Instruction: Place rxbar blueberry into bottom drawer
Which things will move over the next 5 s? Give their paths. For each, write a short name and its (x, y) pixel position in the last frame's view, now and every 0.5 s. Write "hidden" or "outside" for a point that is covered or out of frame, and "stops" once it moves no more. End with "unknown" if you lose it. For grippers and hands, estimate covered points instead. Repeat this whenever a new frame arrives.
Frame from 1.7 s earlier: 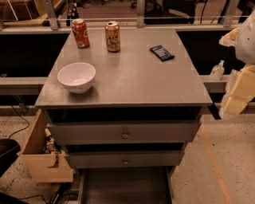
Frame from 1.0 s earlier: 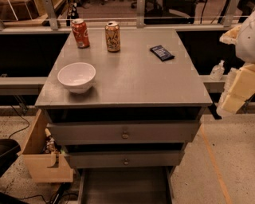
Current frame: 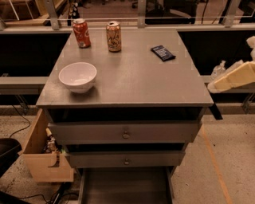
robot gripper with cream fingers: (209, 88) (204, 70) (199, 53) (184, 51) (165, 52) (151, 55) (141, 60) (146, 59) (152, 58) (155, 57) (154, 57)

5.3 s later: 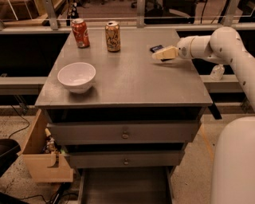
blue rxbar snack bar: (162, 53) (162, 53) (162, 53) (162, 53) (162, 53) (161, 52) (162, 51) (161, 50) (163, 40) (169, 31) (178, 28)
robot gripper with cream fingers: (153, 57) (152, 58) (150, 59) (149, 60) (151, 58) (154, 55) (157, 52) (157, 51) (158, 40) (164, 31) (173, 30)

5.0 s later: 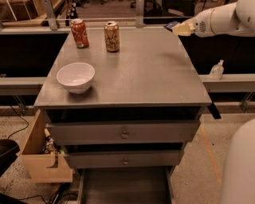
blue rxbar snack bar: (178, 28) (185, 37) (188, 43) (191, 47) (193, 52) (198, 73) (208, 100) (203, 125) (197, 143) (192, 148) (180, 162)
robot gripper with cream fingers: (173, 30) (180, 39) (184, 45) (187, 51) (190, 57) (195, 79) (205, 109) (201, 134) (196, 151) (191, 156) (178, 170)

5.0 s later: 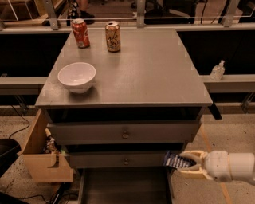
blue rxbar snack bar: (180, 162) (169, 175) (164, 184) (157, 189) (149, 194) (139, 197) (133, 198) (127, 197) (123, 198) (121, 199) (120, 200)
robot gripper with cream fingers: (178, 170) (168, 183) (162, 191) (155, 196) (148, 200) (138, 202) (131, 202) (125, 202) (122, 202) stops

